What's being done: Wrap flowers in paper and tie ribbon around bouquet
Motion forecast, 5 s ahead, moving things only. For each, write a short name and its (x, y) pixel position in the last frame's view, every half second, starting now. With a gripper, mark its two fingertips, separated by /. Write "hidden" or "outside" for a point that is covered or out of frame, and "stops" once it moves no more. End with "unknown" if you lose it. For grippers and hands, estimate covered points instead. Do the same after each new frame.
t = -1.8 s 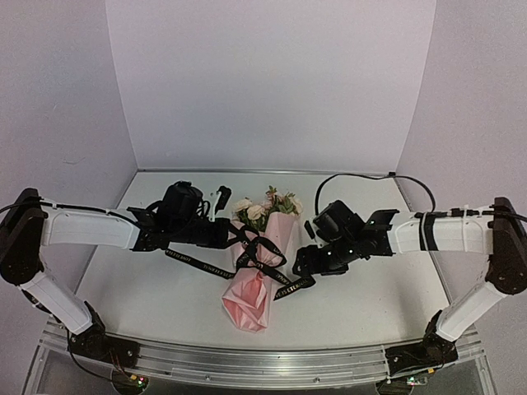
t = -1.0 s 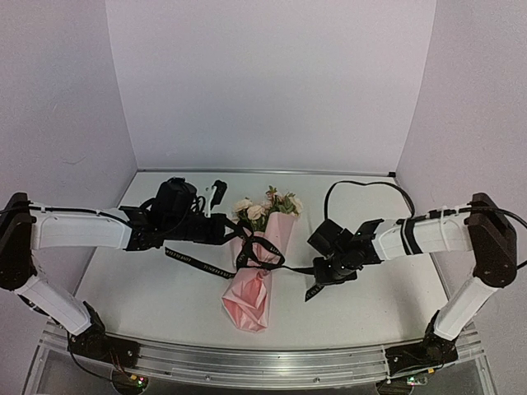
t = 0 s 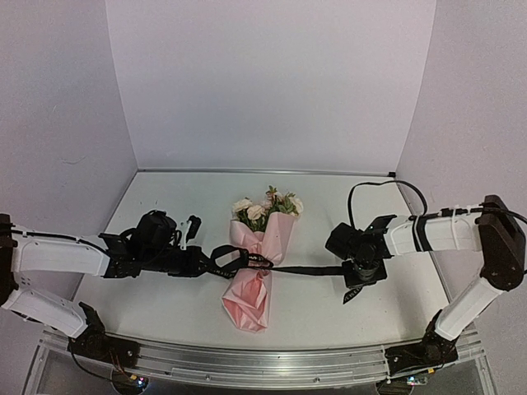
black lettered ribbon: (263, 266) (266, 267) (268, 269) (269, 270) (270, 271) (271, 271) (272, 272) (269, 274) (263, 275) (258, 276) (257, 276)
left gripper: (214, 265)/(212, 268) (218, 262)/(216, 265) (221, 258)/(220, 262) (225, 257)/(223, 261) (230, 260)/(228, 264) (235, 264)/(233, 268) (245, 270)/(242, 275) (252, 269)/(249, 276) (254, 255)/(249, 264) (254, 246)/(249, 256) (253, 252)/(249, 260)
right gripper: (343, 270)/(347, 276) (317, 270)/(321, 276) (292, 270)/(296, 277) (273, 269)/(278, 277) (274, 267)/(278, 274) (275, 265)/(279, 272) (269, 266)/(273, 273) (263, 267)/(267, 274) (262, 263)/(266, 271) (260, 259)/(265, 268) (258, 259)/(263, 268)

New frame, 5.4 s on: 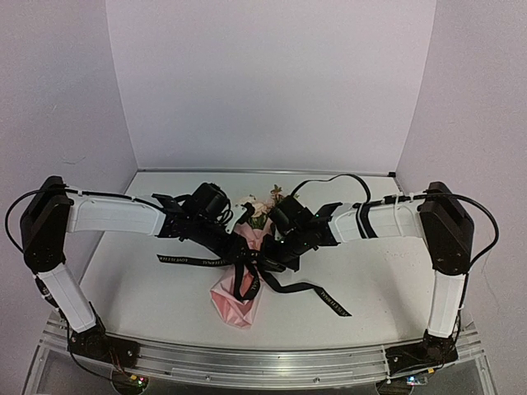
left gripper: (250, 252)/(247, 259) (252, 252)/(248, 259) (253, 251)/(248, 259) (253, 248)/(248, 257) (252, 247)/(248, 256) (253, 252)/(249, 258) (243, 234)/(241, 239) (240, 239)/(239, 243) (243, 244)/(239, 249) stops
right gripper: (258, 259)/(263, 268) (258, 259)/(263, 267) (258, 259)/(263, 266) (254, 253)/(258, 260) (248, 246)/(252, 252) stops

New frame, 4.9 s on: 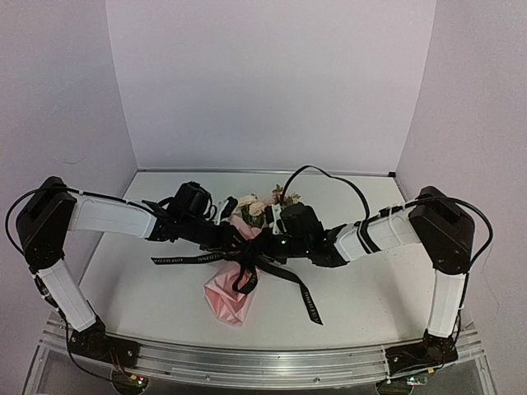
right gripper: (246, 247)/(251, 253) (249, 248)/(254, 254) (255, 244)/(260, 253) (248, 240)/(257, 248) (246, 244)/(254, 251) (246, 248)/(252, 253) (251, 253)/(256, 257) (255, 256)/(260, 261) (246, 248)/(251, 255) stops

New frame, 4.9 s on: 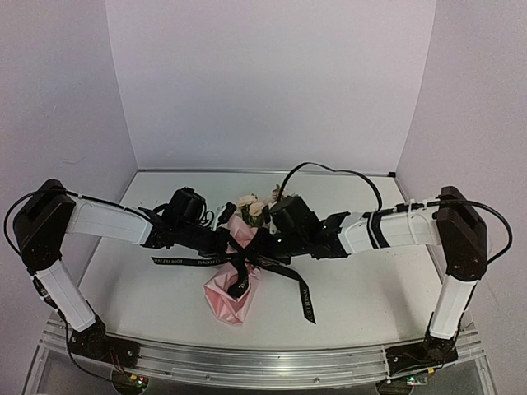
left gripper: (244, 249)/(238, 255) (243, 249)/(237, 255) (244, 248)/(238, 254) (238, 247)/(233, 252) (229, 245)/(226, 249) (228, 244)/(226, 249) (227, 245)/(225, 249) (226, 246)/(224, 250) (223, 243)/(221, 246) (212, 245)/(210, 248) (202, 248)/(200, 251)
right gripper: (245, 249)/(252, 256) (243, 249)/(250, 255) (249, 254)/(254, 260) (253, 257)/(258, 262) (255, 257)/(260, 262) (242, 263)/(251, 271) (229, 258)/(240, 274) (230, 261)/(241, 278) (233, 275)/(240, 284) (257, 273)/(263, 279) (282, 267)/(287, 273)

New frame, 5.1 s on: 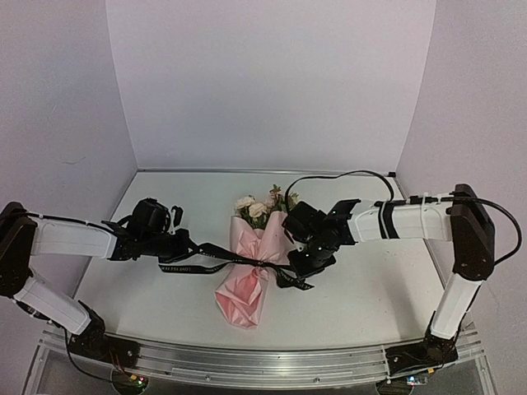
left gripper: (199, 249)/(198, 252) (199, 252)/(197, 256) (199, 260)/(198, 263) (201, 264)/(198, 268) (203, 265)/(200, 268) (202, 265)/(200, 268) (201, 263)/(199, 266) (200, 261)/(198, 264) (198, 259)/(196, 262) (196, 256)/(194, 259) (193, 253)/(192, 256)
right gripper: (289, 266)/(294, 272) (300, 260)/(305, 265) (305, 263)/(309, 268) (302, 267)/(308, 274) (301, 277)/(310, 288) (297, 278)/(309, 287) (299, 274)/(308, 283) (300, 270)/(306, 279) (301, 267)/(305, 274) (299, 263)/(304, 270) (298, 260)/(302, 266)

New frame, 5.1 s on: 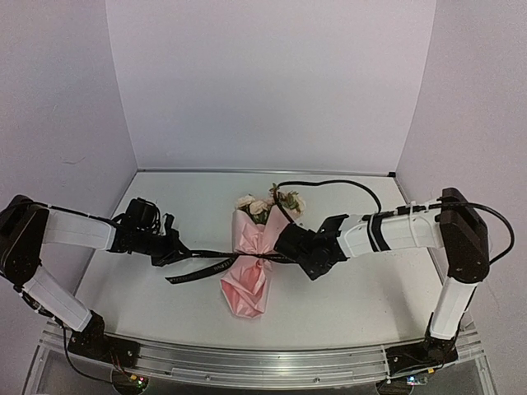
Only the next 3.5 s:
flower bouquet in pink paper: (258, 250) (257, 252) (256, 254) (259, 261) stops
black lettered ribbon: (235, 262) (234, 260) (234, 260) (242, 269) (247, 272) (251, 275) stops
left gripper: (193, 253)/(191, 256) (191, 250)/(190, 253) (191, 248)/(189, 251) (193, 257)/(192, 260) (194, 261)/(192, 264) (194, 265)/(193, 268) (198, 251)/(193, 257) (202, 188)/(195, 193)
right gripper: (297, 259)/(302, 265) (296, 261)/(302, 267) (297, 264)/(303, 269) (313, 271)/(318, 277) (320, 272)/(326, 279) (328, 272)/(335, 281) (329, 268)/(340, 276) (333, 243)/(344, 254)

